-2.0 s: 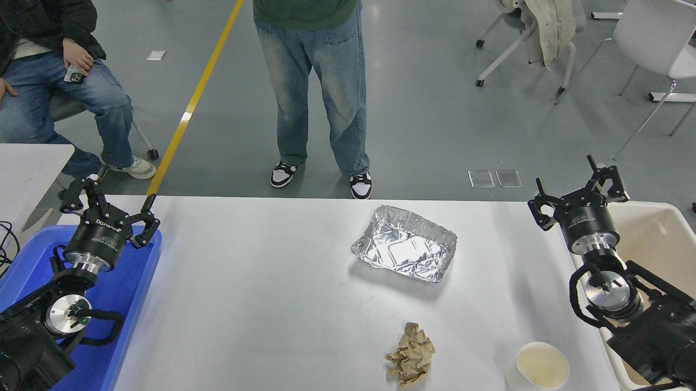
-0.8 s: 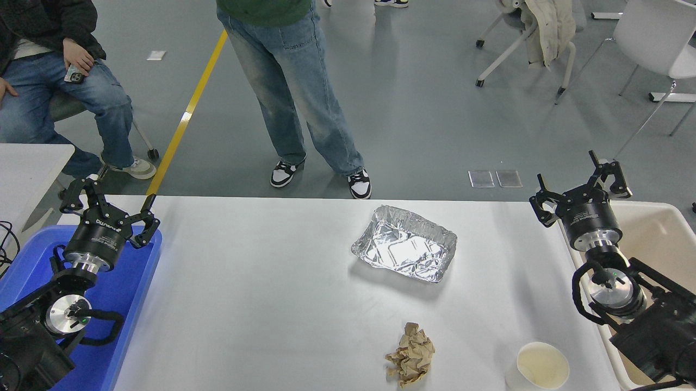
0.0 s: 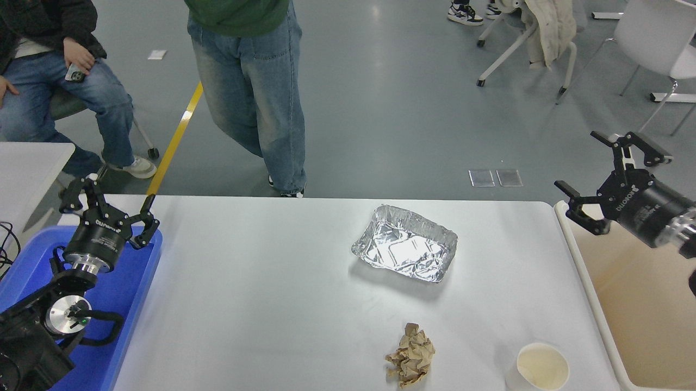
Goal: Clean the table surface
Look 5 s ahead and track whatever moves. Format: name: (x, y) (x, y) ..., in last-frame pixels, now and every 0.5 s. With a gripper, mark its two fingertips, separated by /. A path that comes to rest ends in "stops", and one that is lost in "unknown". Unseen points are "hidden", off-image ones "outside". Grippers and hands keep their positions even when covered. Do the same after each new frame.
white paper cup: (537, 370) (537, 370) (537, 370) (537, 370) (537, 370) (537, 370) (537, 370) (537, 370) (548, 357) (578, 299) (632, 229)
robot's right gripper: (594, 131)/(559, 177) (578, 225)/(590, 269) (559, 310)/(593, 336) (543, 339)/(583, 356) (529, 351)/(569, 363) (529, 357)/(569, 365) (533, 361)/(560, 366) (543, 363)/(549, 364) (551, 359)/(551, 359) (588, 303)/(588, 303) (663, 214)/(663, 214)

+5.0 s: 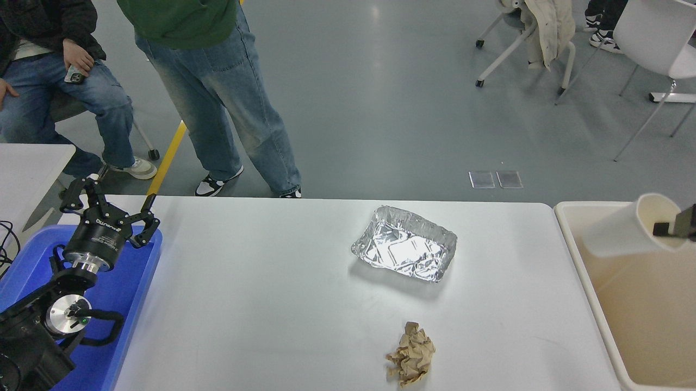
white paper cup: (633, 227) (676, 189) (659, 216) (673, 256) (671, 292) (621, 346) hidden hidden hidden hidden hidden
robot's right gripper: (665, 212)/(665, 212) outside (674, 218)/(674, 218) (691, 265)/(691, 265) (693, 280)/outside (676, 275)/outside (667, 261)/(692, 300) (660, 224)/(650, 265) (611, 178)/(578, 214) (587, 148)/(547, 184) (590, 164)/(549, 197)

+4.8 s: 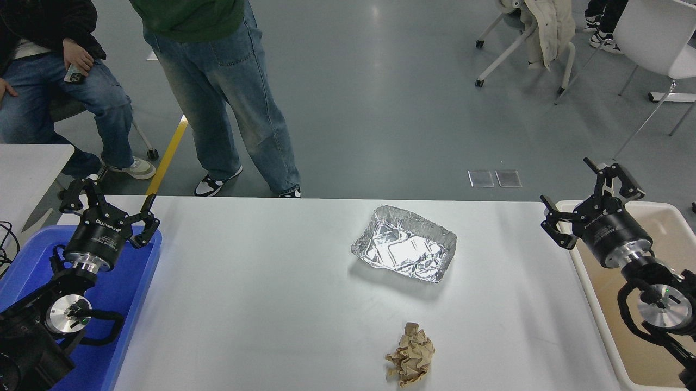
aluminum foil tray: (405, 244) (405, 244) (405, 244) (405, 244) (405, 244) (405, 244) (405, 244) (395, 241) (395, 246) (458, 212) (538, 174)
robot's right gripper: (589, 157)/(548, 191) (536, 163)/(514, 204) (434, 207)/(464, 231) (416, 233)/(454, 239) (440, 255)/(478, 263) (429, 254)/(465, 265) (423, 253)/(449, 262) (430, 258)/(430, 258) (433, 251)/(433, 251) (480, 223)/(480, 223) (590, 169)/(590, 169)

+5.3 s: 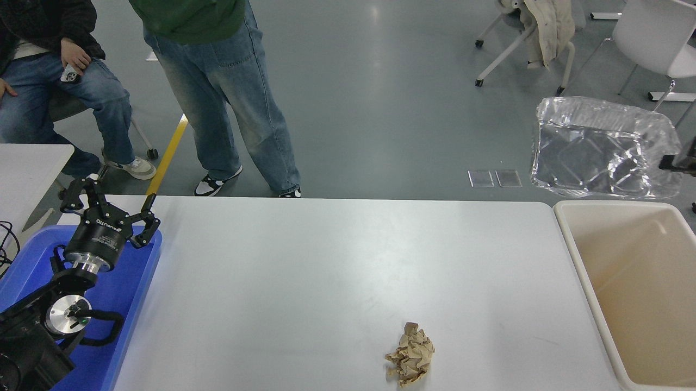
aluminum foil tray: (605, 148) (679, 181) (681, 247) (668, 276) hidden hidden hidden hidden hidden hidden hidden
robot's right gripper: (663, 158)/(663, 158) outside outside outside outside outside outside (608, 182)/(578, 221) (546, 158)/(513, 196) (536, 159)/(503, 195) (495, 185)/(485, 227)

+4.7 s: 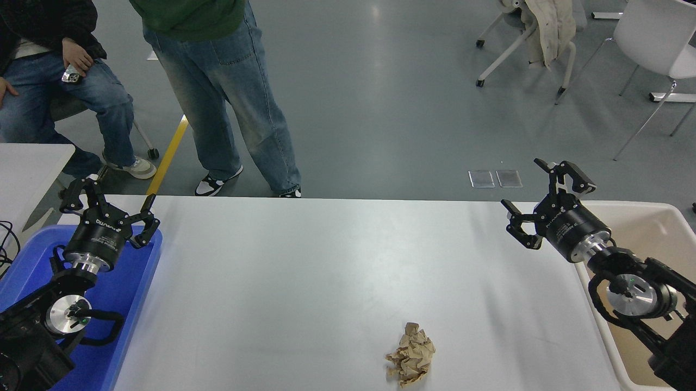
crumpled brown paper: (411, 355) (411, 355) (411, 355) (411, 355) (411, 355) (411, 353) (417, 352) (421, 356) (427, 338) (461, 281) (543, 215)
robot's right gripper: (537, 157)/(507, 195) (458, 223)/(467, 260) (412, 304)/(445, 309) (404, 343)/(437, 328) (388, 345)/(421, 328) (385, 349)/(418, 331) (386, 354)/(413, 337) (402, 359)/(402, 359) (403, 334)/(403, 334) (440, 271)/(440, 271) (520, 172)/(520, 172)

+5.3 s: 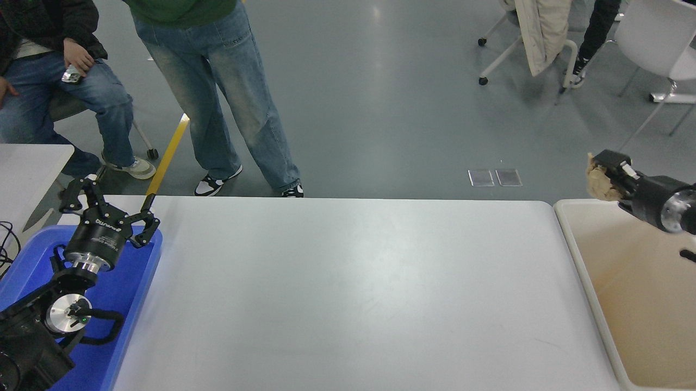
crumpled brown paper: (605, 178) (661, 265) (682, 288) hidden hidden hidden hidden hidden hidden hidden hidden
robot's right gripper: (597, 171)/(597, 171) (672, 264)/(672, 264) (686, 269)/outside (690, 255)/outside (678, 242)/outside (672, 234)/outside (669, 210)/(694, 249) (614, 171)/(604, 211) (597, 132)/(567, 170) (551, 161)/(515, 191) (539, 179)/(505, 206)

